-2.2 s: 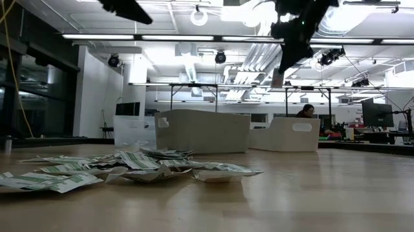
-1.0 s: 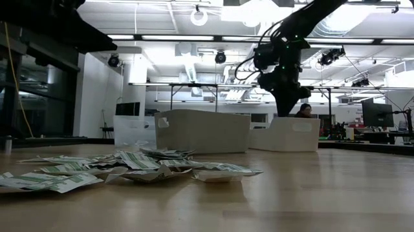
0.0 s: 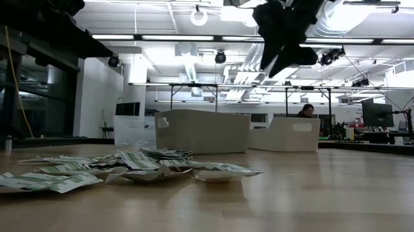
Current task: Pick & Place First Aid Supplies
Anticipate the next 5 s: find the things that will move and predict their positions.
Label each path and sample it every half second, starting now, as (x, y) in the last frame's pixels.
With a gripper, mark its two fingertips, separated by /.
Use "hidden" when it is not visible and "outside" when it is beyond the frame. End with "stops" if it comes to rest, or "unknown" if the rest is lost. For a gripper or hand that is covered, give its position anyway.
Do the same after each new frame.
white and navy wipe packet: (175, 153) (175, 153) (175, 153) (175, 153) (175, 153) (175, 153) (175, 153) (175, 153) (175, 152) (176, 152) (179, 126)
white and navy wipe packet: (176, 156) (176, 156) (176, 156) (176, 156) (176, 156) (176, 156) (176, 156) (176, 156) (176, 156) (176, 156) (182, 135)
green and white packet: (50, 182) (50, 182) (50, 182) (50, 182) (50, 182) (50, 182) (50, 182) (50, 182) (50, 182) (32, 190) (25, 192)
green and white packet: (74, 170) (74, 170) (74, 170) (74, 170) (74, 170) (74, 170) (74, 170) (74, 170) (74, 170) (60, 173) (56, 174)
robot's right gripper: (261, 69)/(269, 76) (244, 67)/(253, 80) (240, 101)/(251, 115) (198, 120)/(208, 133) (192, 135)/(202, 146) (193, 137)/(203, 148) (185, 142)/(195, 154) (185, 144)/(196, 155) (190, 150)/(192, 151) (190, 151)/(190, 151) (194, 117)/(194, 117)

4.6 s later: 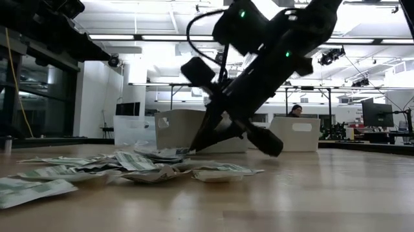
white and navy wipe packet: (176, 151) (180, 120) (181, 121) (183, 122) (184, 122) (192, 132) (196, 148) (195, 155) stops
white and navy wipe packet: (176, 156) (183, 130) (184, 133) (185, 135) (186, 137) (193, 143) (201, 153) (203, 157) (203, 157) (203, 157) (198, 156)
robot's left gripper: (110, 46)/(101, 39) (109, 46)/(101, 39) (109, 47)/(101, 39) (109, 47)/(101, 39) (111, 44)/(98, 32) (118, 59)/(107, 48) stops
robot's right gripper: (190, 147)/(190, 147) (194, 114)/(194, 114) (196, 115)/(196, 115) (196, 115)/(196, 115) (196, 114)/(196, 114) (202, 121)/(202, 121) (208, 128)/(214, 132) (210, 129)/(220, 137) (214, 146)/(226, 153) (208, 149)/(219, 158) (201, 147)/(212, 156)

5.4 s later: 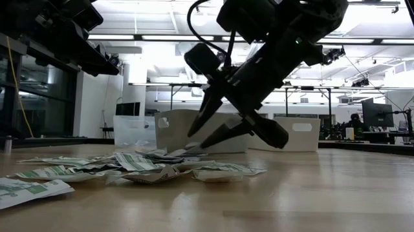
white and navy wipe packet: (183, 150) (181, 150) (176, 146) (170, 125) (168, 64) (187, 70) (205, 84) (214, 98) (219, 111) hidden hidden
white and navy wipe packet: (190, 155) (189, 155) (184, 156) stops
robot's left gripper: (118, 58)/(106, 47) (118, 58)/(106, 47) (118, 58)/(106, 47) (118, 58)/(106, 47) (118, 58)/(106, 47) (119, 58)/(108, 47) (121, 57)/(112, 46) (124, 61)/(119, 52) (124, 63)/(122, 54) stops
robot's right gripper: (189, 135)/(199, 144) (188, 134)/(196, 142) (190, 137)/(190, 137) (182, 116)/(182, 116) (182, 52)/(182, 52) (199, 55)/(199, 55) (216, 77)/(216, 77) (221, 91)/(221, 91) (226, 112)/(226, 112) (226, 113)/(227, 113) (223, 97)/(226, 100)

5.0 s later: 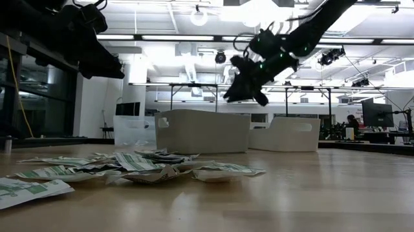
robot's left gripper: (124, 63)/(122, 54) (122, 60)/(115, 48) (126, 61)/(121, 57) (135, 61)/(135, 61) (157, 85)/(157, 85) (174, 120)/(174, 120) (170, 124)/(170, 124) (167, 146)/(167, 146) (160, 162)/(160, 162) stops
robot's right gripper: (223, 97)/(226, 100) (216, 77)/(218, 81) (225, 79)/(229, 84) (251, 89)/(256, 93) (244, 92)/(248, 98) (242, 94)/(246, 99) (242, 96)/(246, 101) (241, 97)/(245, 101) (227, 99)/(234, 109) (207, 121)/(223, 142) (195, 132)/(209, 152)

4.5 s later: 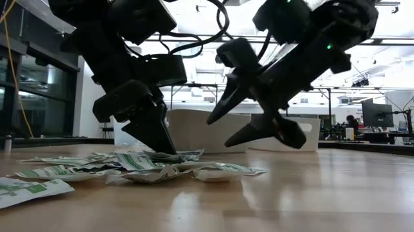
white and navy wipe packet: (186, 154) (186, 153) (185, 153) (184, 152) (184, 153) (182, 120) (189, 56) (204, 32) (210, 53) (209, 81) (209, 110)
green and white packet: (56, 174) (56, 174) (56, 174) (53, 174) (47, 175) stops
robot's left gripper: (161, 162)/(161, 162) (161, 162)/(161, 162) (161, 162)/(161, 162) (161, 162)/(161, 162) (170, 136)/(165, 138) (156, 49)/(152, 48) (123, 22)/(120, 22) (111, 50)/(109, 47) (110, 65)/(107, 61) (107, 70)/(103, 68) (106, 72)/(102, 69)
robot's right gripper: (207, 121)/(223, 142) (195, 132)/(209, 152) (180, 140)/(195, 156) (188, 150)/(190, 152) (189, 152)/(189, 152) (188, 131)/(188, 131) (189, 44)/(189, 44) (211, 27)/(211, 27) (220, 42)/(220, 42) (206, 77)/(206, 77) (209, 106)/(209, 106)

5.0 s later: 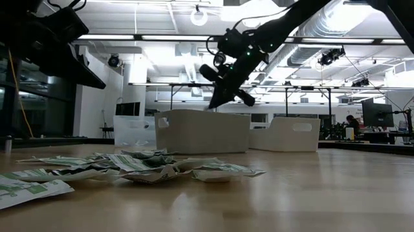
robot's left gripper: (106, 72)/(102, 69) (104, 73)/(101, 71) (103, 73)/(99, 70) (103, 73)/(98, 70) (102, 73)/(96, 69) (102, 73)/(97, 70) (103, 62)/(98, 57) (92, 35)/(81, 27) (81, 35)/(65, 27) stops
robot's right gripper: (209, 106)/(209, 106) (215, 112)/(216, 113) (211, 103)/(216, 107) (220, 72)/(225, 77) (232, 59)/(237, 64) (250, 35)/(251, 43) (255, 72)/(253, 80) (228, 72)/(226, 80) (251, 109)/(240, 113) (266, 148)/(243, 148) (250, 147)/(230, 147)

